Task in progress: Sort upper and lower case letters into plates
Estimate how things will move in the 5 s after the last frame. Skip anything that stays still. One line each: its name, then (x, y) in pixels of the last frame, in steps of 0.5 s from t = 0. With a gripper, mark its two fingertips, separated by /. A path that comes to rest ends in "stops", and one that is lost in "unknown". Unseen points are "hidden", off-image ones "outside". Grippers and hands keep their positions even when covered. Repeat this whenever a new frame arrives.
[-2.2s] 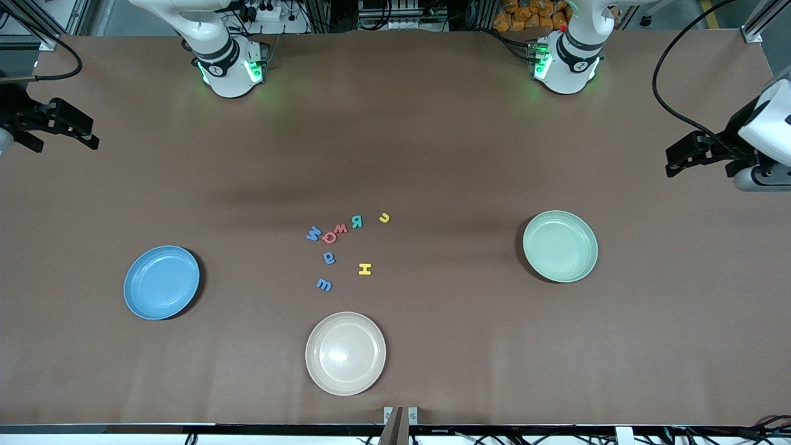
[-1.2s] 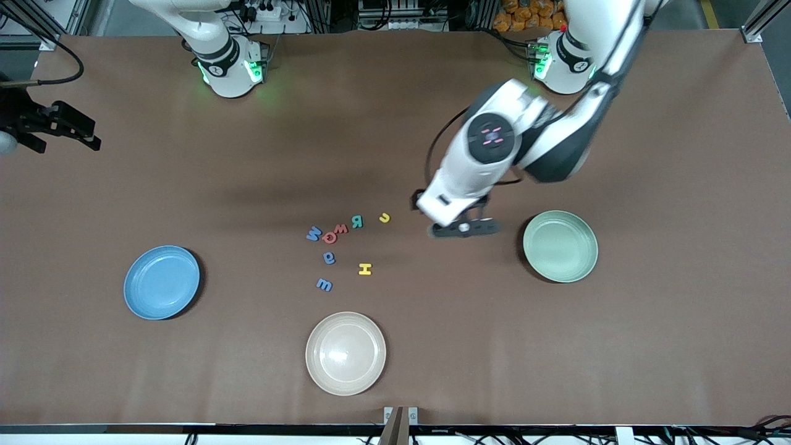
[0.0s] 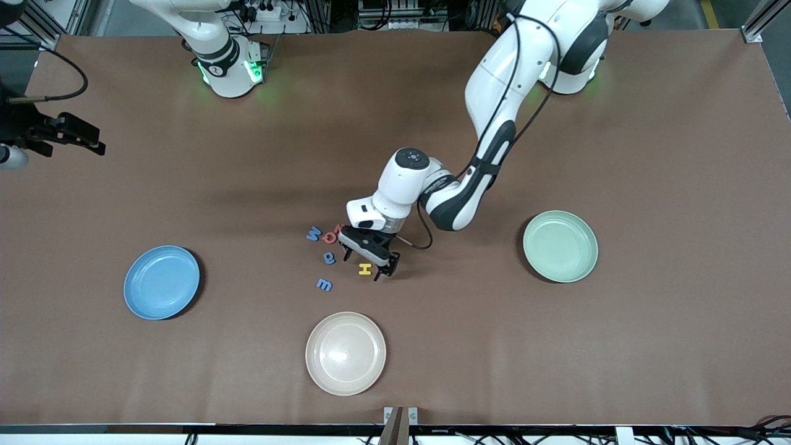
robot's left gripper: (346, 261)/(375, 279) (351, 263)/(377, 281) (352, 266)/(373, 279) (352, 267)/(367, 276) (352, 267)/(366, 275) (352, 267)/(365, 274) (354, 266)/(365, 272) (358, 262)/(368, 267) (362, 263)/(373, 267) (428, 286)/(440, 293) (514, 274)/(525, 282)
robot's right gripper: (56, 153)/(104, 151) (54, 152)/(100, 151) (83, 159)/(127, 161) (95, 172)/(138, 174) (105, 186)/(147, 190) (98, 192)/(140, 198) (138, 215)/(177, 225) (159, 229)/(197, 238) (190, 247)/(227, 253) (245, 260)/(281, 261) (309, 246)/(342, 241)

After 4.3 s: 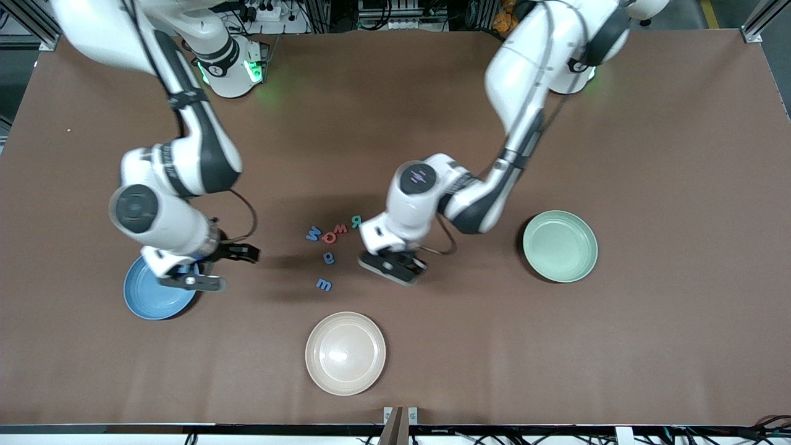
robot's left gripper: (384, 272)/(395, 277) (480, 288)/(491, 296) (544, 252)/(555, 259) (558, 228)/(571, 236) (539, 223)/(568, 239) (500, 228)/(533, 238) (490, 234)/(525, 242) (488, 235)/(523, 243) (481, 232)/(515, 240) (480, 233)/(514, 241) (475, 235)/(508, 244)
robot's right gripper: (215, 255)/(251, 259) (280, 255)/(314, 253) (330, 236)/(362, 230) (324, 233)/(355, 240) (313, 234)/(340, 251) (321, 225)/(341, 249) (320, 220)/(337, 244) (329, 211)/(344, 235) (330, 213)/(345, 237) (337, 224)/(345, 237) (340, 229)/(344, 236)

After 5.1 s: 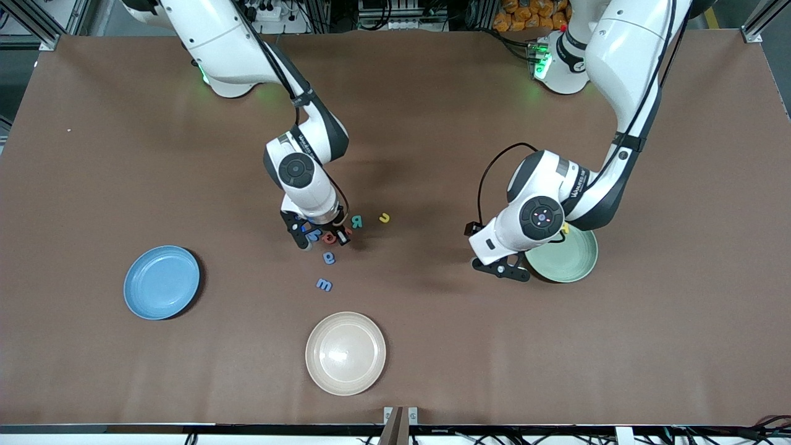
red letter w: (344, 229) (296, 257) (206, 269) (173, 268) (180, 272) stops
robot's left gripper: (474, 236)/(508, 244) (445, 239)/(480, 244) (386, 239)/(418, 248) (351, 223)/(383, 233) (342, 222)/(373, 226) (342, 228)/(372, 229) (346, 228)/(367, 229) (350, 229)/(366, 228) (346, 221)/(361, 221) stops
robot's right gripper: (338, 231)/(343, 238) (291, 249)/(297, 257) (198, 270)/(204, 277) (160, 268)/(167, 274) (151, 260)/(172, 277) (151, 258)/(177, 276) stops

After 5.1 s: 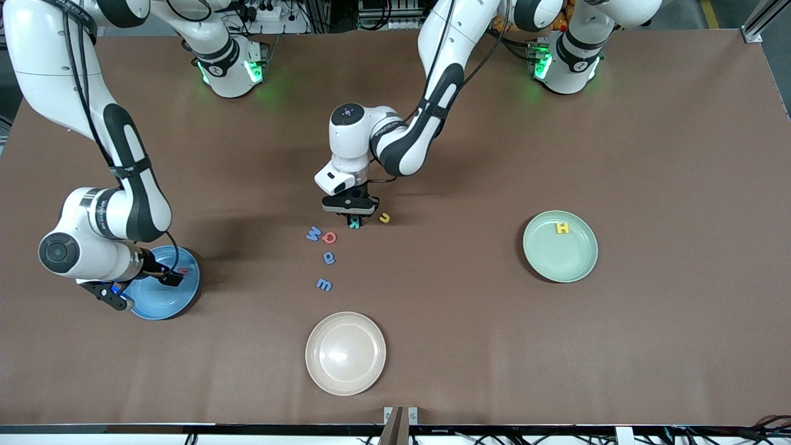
teal letter R: (355, 222) (372, 226) hidden hidden hidden hidden hidden (552, 240) stops
blue letter g: (329, 257) (329, 257) (329, 257) (329, 257) hidden hidden hidden hidden hidden hidden (153, 284)
robot's left gripper: (349, 222)/(359, 223) (367, 225)/(376, 225) (433, 224)/(444, 226) (501, 231)/(511, 235) (548, 237)/(558, 242) (528, 229)/(558, 244) (509, 228)/(541, 240) (467, 230)/(501, 240) (397, 240)/(430, 251) (334, 222)/(364, 238) (324, 230)/(349, 250)
robot's right gripper: (152, 259)/(179, 276) (161, 261)/(188, 278) (233, 273)/(267, 275) (286, 262)/(318, 252) (312, 260)/(341, 248) (314, 261)/(341, 249) (320, 266)/(329, 262) (286, 280)/(296, 277) (178, 275)/(188, 275) (141, 278)/(153, 279) (120, 277)/(154, 282)

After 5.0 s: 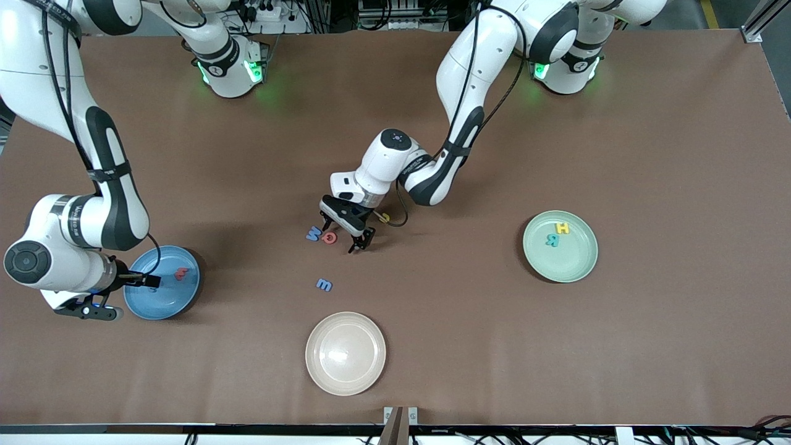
robot's left gripper: (324, 230)/(348, 250) (316, 225)/(337, 247) (321, 229)/(340, 251) (320, 234)/(332, 249) (320, 235)/(330, 248) (320, 237)/(327, 245) (320, 237)/(327, 245) (320, 237)/(328, 245) (320, 237)/(328, 245) (356, 251)/(364, 260) (442, 255)/(449, 266)
robot's right gripper: (119, 277)/(154, 282) (120, 276)/(155, 281) (121, 276)/(156, 281) (121, 276)/(156, 281) (121, 276)/(156, 281) (121, 276)/(156, 281) (121, 276)/(156, 281) (135, 277)/(170, 282) (151, 278)/(186, 281) (177, 282)/(212, 281) (215, 286)/(249, 275)

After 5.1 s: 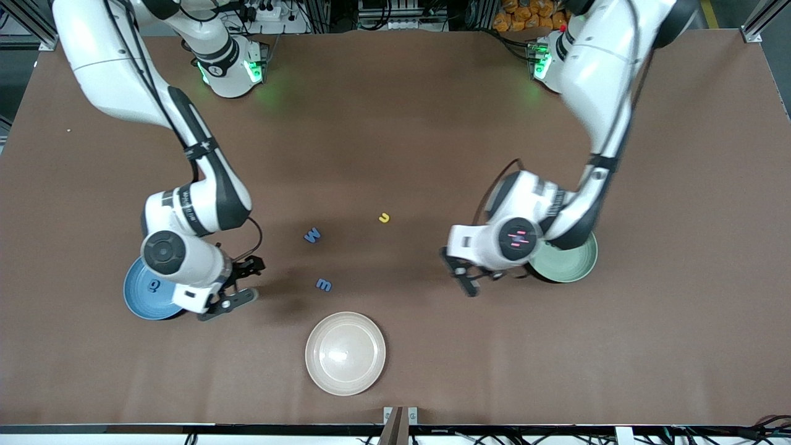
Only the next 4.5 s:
blue letter m: (324, 284) hidden hidden hidden hidden hidden hidden hidden hidden (152, 295)
robot's left gripper: (467, 252)/(474, 263) (548, 227)/(555, 237) (546, 230)/(552, 241) (540, 225)/(553, 247) (517, 222)/(539, 247) (472, 219)/(500, 237) (460, 220)/(490, 235) (421, 221)/(453, 231) (377, 228)/(407, 241) (335, 230)/(363, 249)
robot's right gripper: (224, 286)/(257, 272) (280, 287)/(306, 262) (317, 293)/(338, 267) (315, 295)/(333, 267) (315, 296)/(333, 268) (319, 294)/(325, 284) (287, 302)/(293, 294) (190, 288)/(200, 283) (145, 288)/(156, 285) (120, 295)/(152, 289)

